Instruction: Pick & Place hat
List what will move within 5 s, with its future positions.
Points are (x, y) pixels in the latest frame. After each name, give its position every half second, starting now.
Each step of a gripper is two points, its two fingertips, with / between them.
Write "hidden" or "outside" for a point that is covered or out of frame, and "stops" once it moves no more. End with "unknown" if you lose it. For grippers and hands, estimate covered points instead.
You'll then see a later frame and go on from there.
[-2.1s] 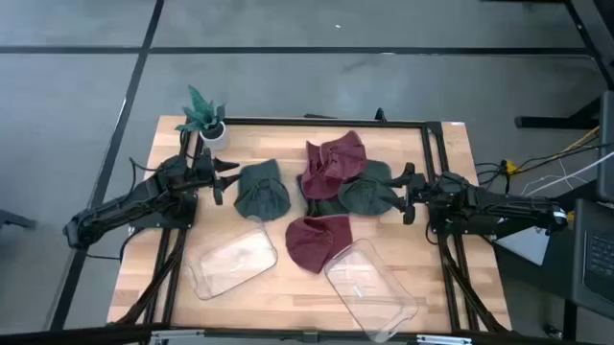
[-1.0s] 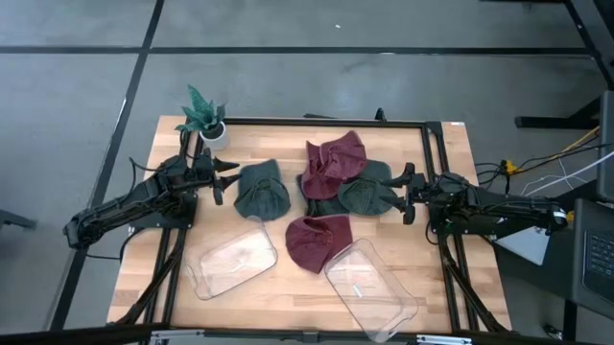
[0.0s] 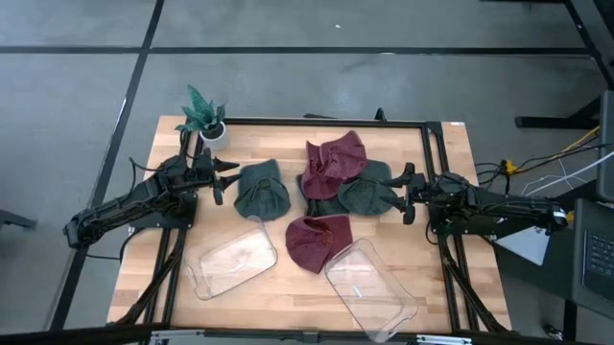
robot's right gripper: (379, 198)/(380, 185) (383, 192)/(383, 180) (387, 184)/(387, 174) (371, 175)/(373, 164) (348, 186)/(350, 173) (341, 198)/(341, 183) (340, 191)/(341, 177) (337, 179)/(341, 166) (337, 182)/(342, 169) (337, 175)/(341, 166) (334, 170)/(335, 169)

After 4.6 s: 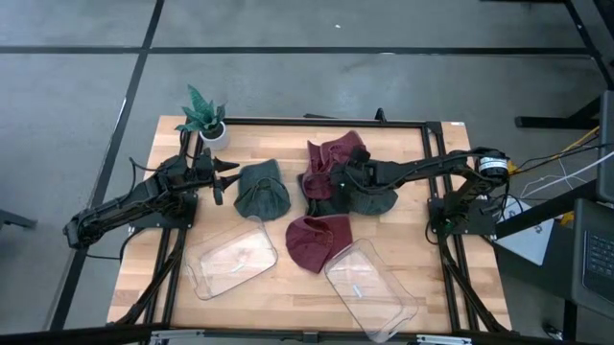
maroon cap: (342, 156) (335, 165) (328, 173) (321, 183) (316, 189) (314, 181) (308, 185) (302, 188) (300, 200) (298, 199) (296, 196)
robot's left gripper: (240, 167)/(243, 175) (240, 167)/(243, 175) (240, 167)/(243, 175) (240, 167)/(243, 175) (240, 167)/(243, 175) (240, 167)/(243, 175) (240, 167)/(243, 176) (240, 167)/(243, 175) (242, 170)/(243, 178) (238, 163)/(236, 168) (245, 151)/(241, 159)
robot's right gripper: (337, 174)/(340, 168) (332, 169)/(332, 169) (318, 170)/(318, 170) (320, 175)/(320, 175) (318, 177)/(318, 177) (313, 173)/(313, 173) (308, 172)/(308, 172) (309, 180)/(309, 180) (303, 192)/(303, 192) (300, 191)/(299, 190) (298, 188)/(298, 188)

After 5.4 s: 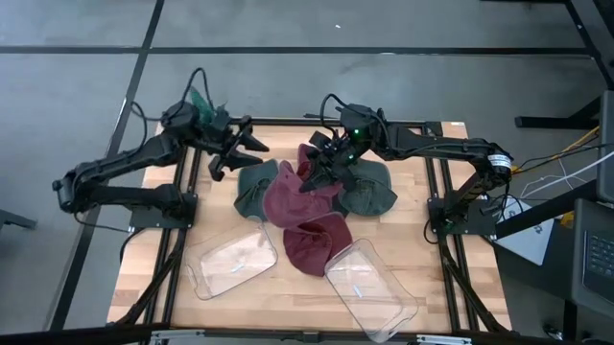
maroon cap: (296, 196) (297, 201) (298, 206) (303, 202) (287, 203) (263, 214) (250, 226) (242, 236) (244, 244) (243, 250) (242, 252)
robot's left gripper: (269, 150)/(263, 161) (285, 162)/(277, 172) (291, 171)/(283, 181) (283, 182)/(282, 182) (276, 186)/(276, 186) (257, 192)/(257, 192) (241, 206)/(241, 206) (243, 219)/(243, 219) (235, 234)/(235, 234) (236, 243)/(236, 243) (230, 241)/(230, 241)
robot's right gripper: (300, 190)/(300, 190) (302, 192)/(302, 192) (302, 192)/(302, 192) (302, 183)/(301, 182) (304, 182)/(301, 179) (312, 177)/(308, 170) (320, 186)/(317, 177) (318, 197)/(316, 187) (309, 191)/(311, 183) (299, 179)/(303, 173) (299, 178)/(303, 172)

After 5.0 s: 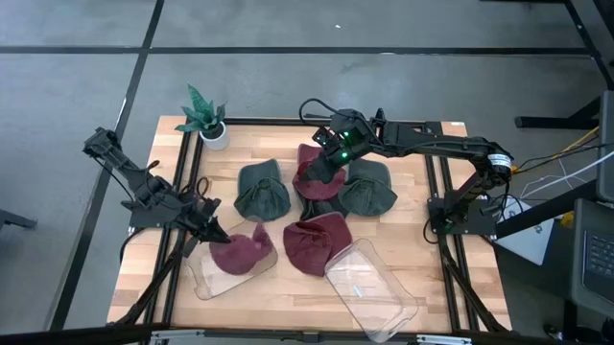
robot's left gripper: (230, 241)/(230, 241) (230, 238)/(230, 238) (216, 256)/(216, 257) (218, 252)/(214, 258) (224, 233)/(221, 239) (230, 216)/(227, 223) (242, 209)/(240, 217) (262, 200)/(261, 209) (290, 201)/(290, 208) stops
robot's right gripper: (299, 178)/(303, 172) (298, 176)/(302, 168) (298, 176)/(302, 168) (298, 176)/(302, 168) (298, 176)/(302, 168) (299, 177)/(302, 168) (299, 178)/(302, 169) (314, 203)/(318, 191) (329, 210)/(331, 195) stops

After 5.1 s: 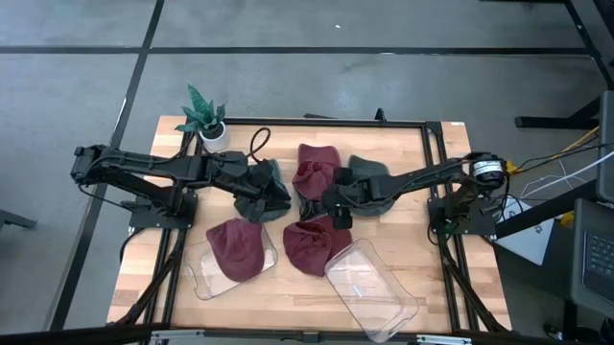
maroon cap: (318, 172) (319, 172) (317, 170) (312, 173) (304, 177) (292, 182) (292, 182) (294, 183) (296, 186) (299, 189) (291, 191)
robot's left gripper: (291, 199)/(291, 207) (291, 196)/(291, 203) (291, 196)/(291, 203) (290, 194)/(291, 202) (291, 194)/(291, 202) (289, 183)/(289, 193) (291, 172)/(292, 187) (295, 178)/(294, 194) (290, 175)/(289, 188) (289, 186)/(289, 187) (278, 184)/(278, 184)
robot's right gripper: (329, 203)/(329, 188) (331, 199)/(331, 185) (326, 190)/(326, 184) (323, 200)/(323, 200) (307, 197)/(307, 197) (301, 191)/(301, 191) (298, 189)/(298, 189) (297, 192)/(297, 191) (294, 187)/(294, 187) (295, 186)/(295, 186) (313, 197)/(312, 190)

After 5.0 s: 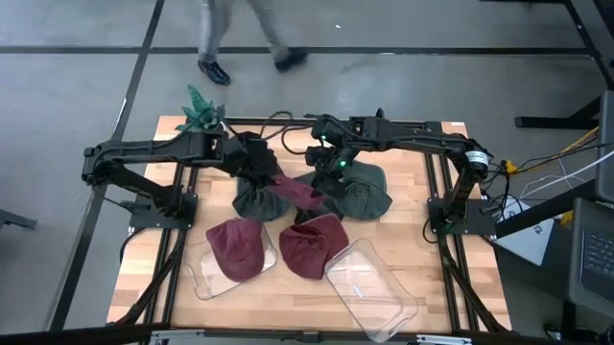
maroon cap: (293, 191) (280, 203) (276, 202) (272, 197) (253, 233) (237, 244) stops
dark green cap: (260, 192) (250, 194) (246, 194) stops
robot's left gripper: (279, 184)/(279, 184) (263, 202)/(263, 202) (266, 197)/(266, 197) (261, 194)/(261, 194) (243, 228)/(243, 228) (230, 240)/(230, 240) (229, 240)/(229, 240) (232, 244)/(233, 244) (234, 242)/(234, 242) (232, 232)/(232, 232) (233, 233)/(233, 237)
robot's right gripper: (312, 196)/(311, 190) (332, 177)/(332, 169) (345, 152)/(347, 143) (351, 144)/(354, 135) stops

